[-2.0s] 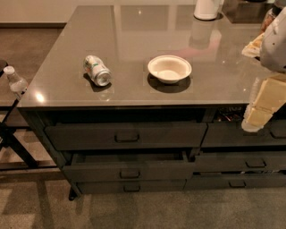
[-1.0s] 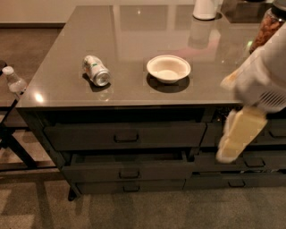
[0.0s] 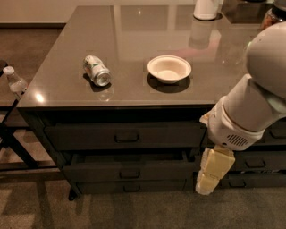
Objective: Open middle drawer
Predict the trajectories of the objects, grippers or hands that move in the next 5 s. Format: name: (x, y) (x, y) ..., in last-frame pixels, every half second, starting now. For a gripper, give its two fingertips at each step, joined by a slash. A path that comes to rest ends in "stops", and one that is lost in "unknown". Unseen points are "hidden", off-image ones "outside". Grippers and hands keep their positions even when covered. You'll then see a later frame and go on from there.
robot gripper with yellow fingers: (203, 192)/(201, 120) (187, 211)/(189, 144) (175, 218)/(182, 154) (168, 219)/(179, 158) (154, 209)/(170, 155) (153, 210)/(170, 156) (150, 210)/(167, 158) (146, 200)/(163, 155) (145, 198)/(162, 155) (148, 192)/(165, 154) (150, 189)/(166, 153)

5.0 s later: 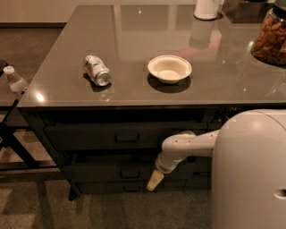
dark gray drawer with metal handle: (129, 167) (129, 167) (128, 171) (128, 175) (128, 175) (127, 177) (127, 182) stops
robot gripper with yellow fingers: (150, 189)/(166, 153) (149, 193)/(163, 157) (149, 200)/(164, 161) (151, 206)/(166, 166) (154, 211)/(168, 170) (158, 217)/(172, 175) (164, 227)/(177, 182) (164, 226)/(177, 181) (163, 221)/(177, 177) (162, 222)/(176, 178) (163, 226)/(175, 183)

